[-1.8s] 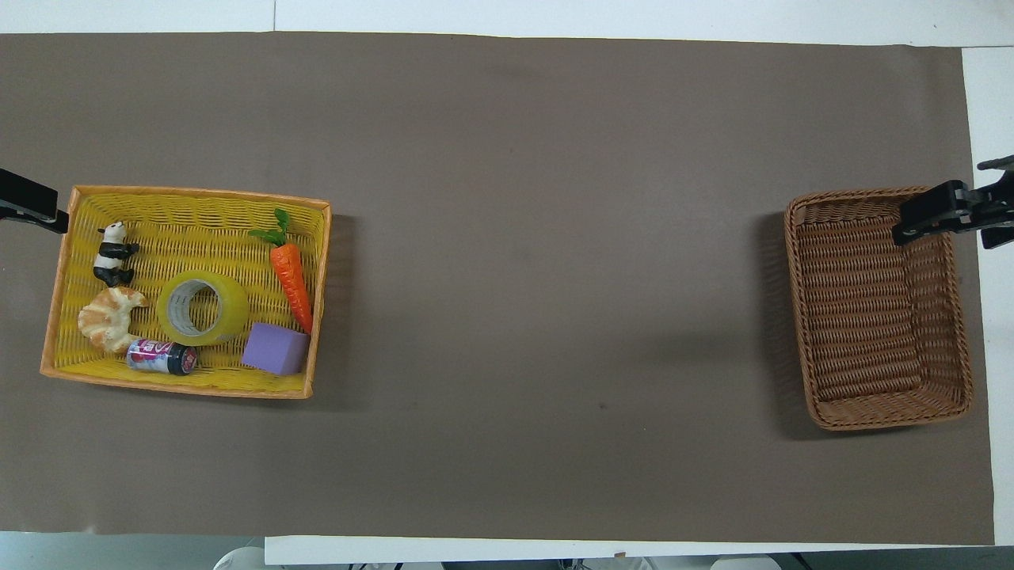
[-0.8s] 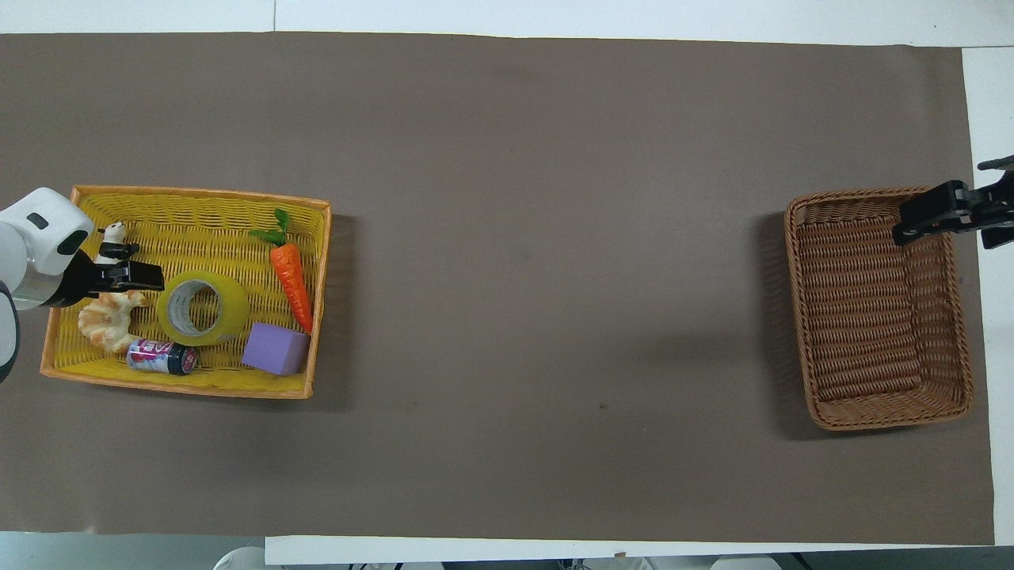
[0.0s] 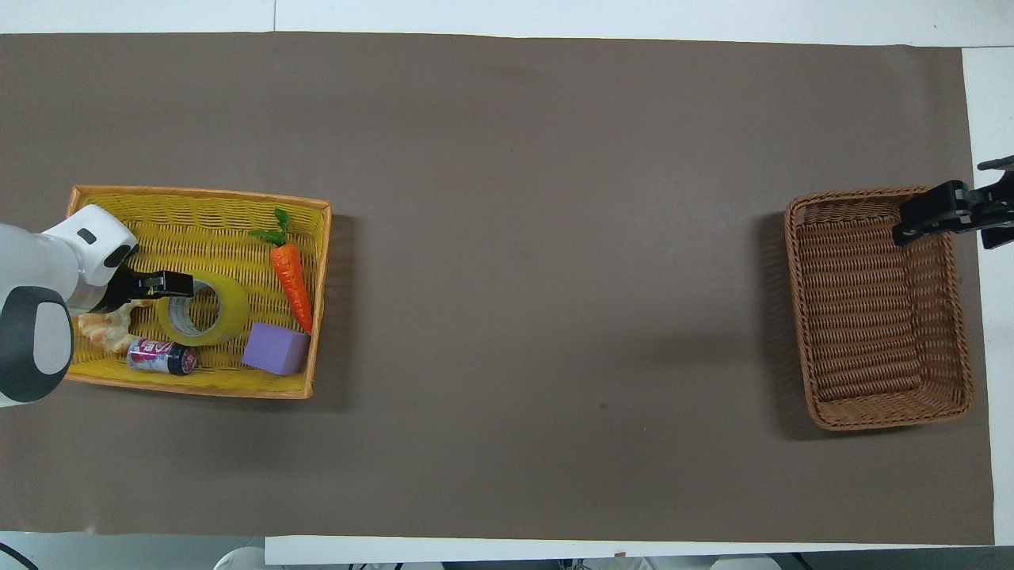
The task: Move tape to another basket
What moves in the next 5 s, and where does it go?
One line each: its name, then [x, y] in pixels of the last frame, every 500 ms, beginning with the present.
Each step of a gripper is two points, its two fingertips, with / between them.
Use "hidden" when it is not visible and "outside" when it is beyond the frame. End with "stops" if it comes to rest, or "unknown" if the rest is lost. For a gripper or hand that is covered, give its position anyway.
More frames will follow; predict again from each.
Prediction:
yellow tape roll: [203, 307] [203, 307] [202, 306] [194, 284] [221, 229] [335, 228] [423, 250] [448, 256] stops
robot's left gripper: [185, 288]/[126, 294] [192, 300]/[135, 306] [194, 305]/[146, 310] [172, 295]/[159, 297] [184, 231]/[170, 235] [326, 239]/[311, 244] [404, 265]/[390, 271] [425, 268]/[410, 273] stops
robot's right gripper: [982, 239]/[898, 236] [982, 239]/[898, 236] [982, 239]/[898, 236] [982, 239]/[898, 236] [982, 239]/[898, 236] [979, 239]/[896, 236] [837, 211]/[787, 197] [661, 204]/[634, 183] [551, 224]/[522, 209] [505, 240]/[475, 231] [489, 247]/[458, 238]

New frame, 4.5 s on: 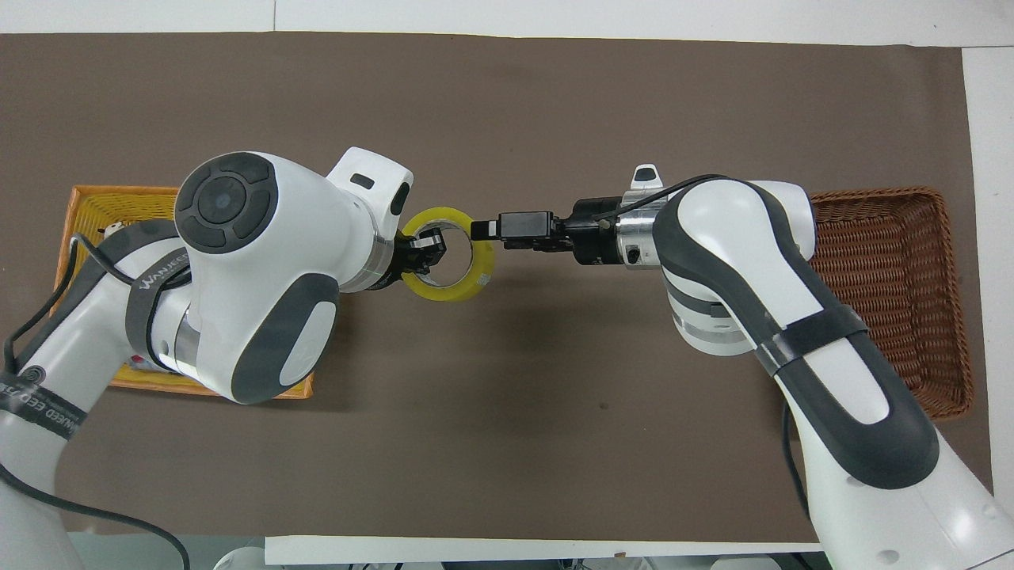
yellow tape roll: [445, 253] [445, 253] [445, 253] [445, 253] [447, 252] [515, 227] [681, 256] [868, 311] [866, 332] stops
robot's left gripper: [421, 265]/[407, 271] [421, 266]/[407, 271] [421, 266]/[407, 271] [422, 266]/[408, 272] [431, 255]/[390, 274] [292, 198]/[222, 234] [56, 200]/outside [40, 209]/outside [39, 209]/outside [47, 216]/outside [52, 234]/outside
robot's right gripper: [504, 241]/[474, 232] [489, 247]/[457, 238] [482, 248]/[453, 241] [476, 245]/[457, 240] [478, 243]/[460, 238] [526, 216]/[512, 209] [724, 231]/[720, 227] [881, 296]/[881, 298] [878, 315]/[875, 320] [873, 314]/[870, 320] [923, 284]/[905, 300]

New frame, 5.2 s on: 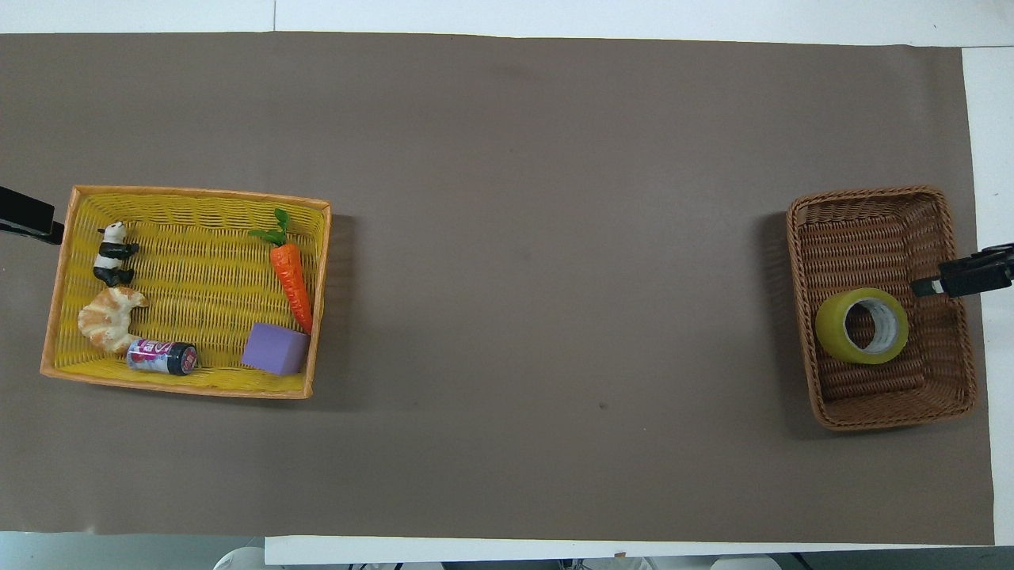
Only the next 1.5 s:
robot's right gripper: [941, 270]/[914, 287] [975, 239]/[915, 254] outside/[952, 261] outside/[937, 247]

